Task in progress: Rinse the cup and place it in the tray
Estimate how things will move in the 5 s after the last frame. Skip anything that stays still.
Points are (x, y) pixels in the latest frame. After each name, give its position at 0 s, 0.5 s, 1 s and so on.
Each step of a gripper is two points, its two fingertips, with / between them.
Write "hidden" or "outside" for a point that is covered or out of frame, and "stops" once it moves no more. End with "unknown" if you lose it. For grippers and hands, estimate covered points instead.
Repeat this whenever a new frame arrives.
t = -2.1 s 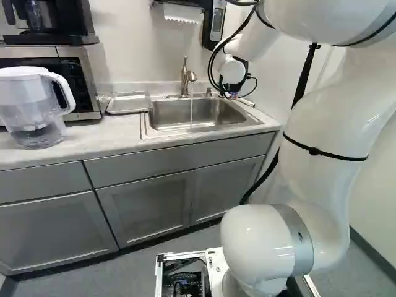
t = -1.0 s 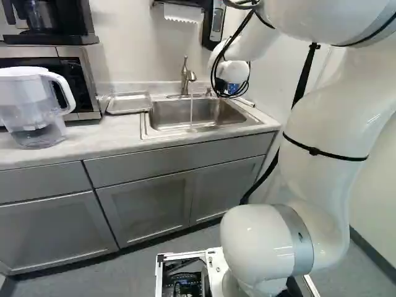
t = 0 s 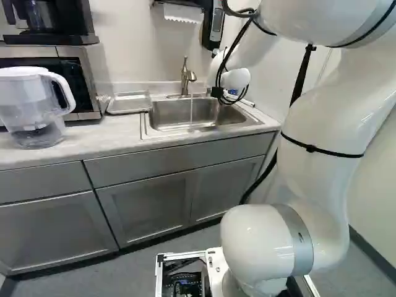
dark plastic cup: (219, 80) (217, 85) (215, 89) (211, 92) (206, 95) (202, 95) (196, 95) (194, 95) stops
robot gripper: (211, 74)/(230, 75) (209, 78)/(227, 80) (207, 83)/(225, 84) (203, 86)/(221, 87) (198, 88)/(216, 89) (194, 88)/(212, 89) (188, 89)/(206, 90) (186, 89)/(204, 90) stops

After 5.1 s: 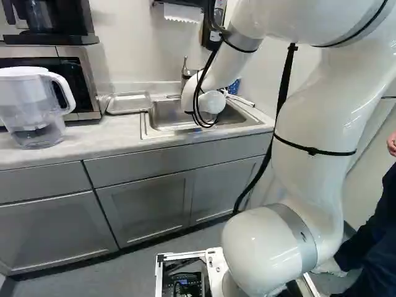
dark plastic cup: (191, 95) (191, 95) (191, 95) (191, 95) (191, 95) (191, 95) (191, 95) (191, 95) (187, 96) (179, 95) (173, 92)
robot gripper: (183, 89)/(201, 90) (183, 89)/(201, 90) (183, 89)/(201, 90) (183, 89)/(201, 90) (183, 89)/(201, 90) (183, 89)/(201, 90) (183, 89)/(201, 90) (183, 89)/(201, 90) (179, 90)/(197, 91) (171, 90)/(189, 91) (165, 87)/(183, 87)

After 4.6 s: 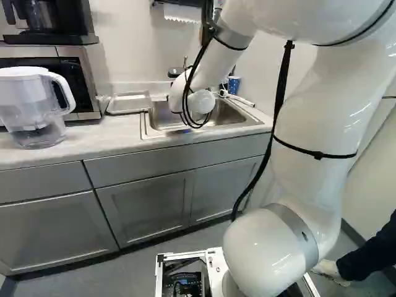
dark plastic cup: (178, 95) (172, 91) (166, 86) (160, 80) (156, 77) stops
robot gripper: (170, 90)/(187, 91) (164, 86)/(182, 86) (158, 81)/(176, 82) (152, 76)/(170, 76) (148, 72)/(166, 74) (148, 70)/(166, 76) (149, 68)/(165, 78) (152, 67)/(163, 81) (155, 67)/(162, 83) (157, 67)/(160, 85) (159, 68)/(158, 86)

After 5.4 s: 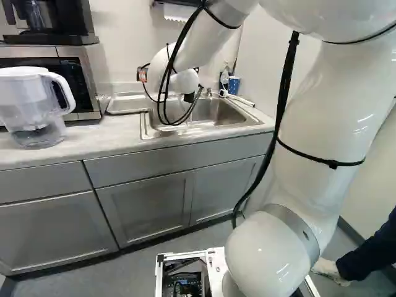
robot gripper: (160, 68)/(156, 86) (161, 69)/(155, 86) (161, 69)/(155, 86) (159, 68)/(157, 86) (157, 67)/(160, 85) (154, 67)/(162, 83) (152, 67)/(164, 81) (150, 68)/(165, 78) (147, 69)/(164, 76) (144, 70)/(162, 75) (140, 72)/(159, 74)

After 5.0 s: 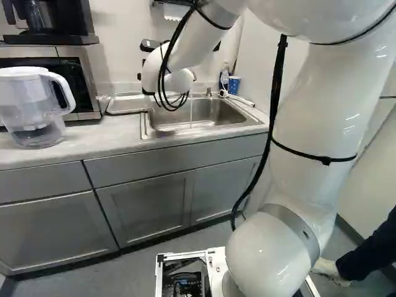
dark plastic cup: (149, 77) (143, 80) (138, 83) (135, 87) (134, 90) stops
robot gripper: (140, 72)/(159, 74) (135, 75)/(153, 76) (130, 79)/(146, 79) (126, 83)/(144, 83) (126, 86)/(143, 86) (126, 87)/(143, 87) (126, 88)/(143, 88) (123, 86)/(146, 86) (121, 83)/(149, 83) (120, 79)/(149, 79) (119, 74)/(149, 74)

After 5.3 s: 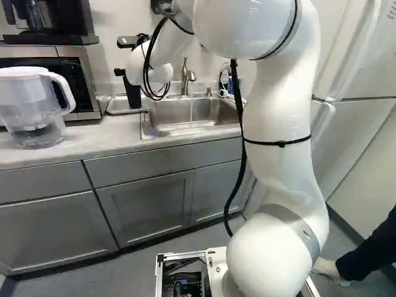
robot gripper: (119, 71)/(149, 71) (123, 70)/(154, 70) (128, 69)/(159, 69) (138, 68)/(169, 68) (148, 64)/(179, 64) (157, 58)/(188, 58) (162, 50)/(192, 50) (163, 47)/(191, 47) (162, 49)/(190, 49) (162, 52)/(188, 52) (161, 53)/(187, 53)

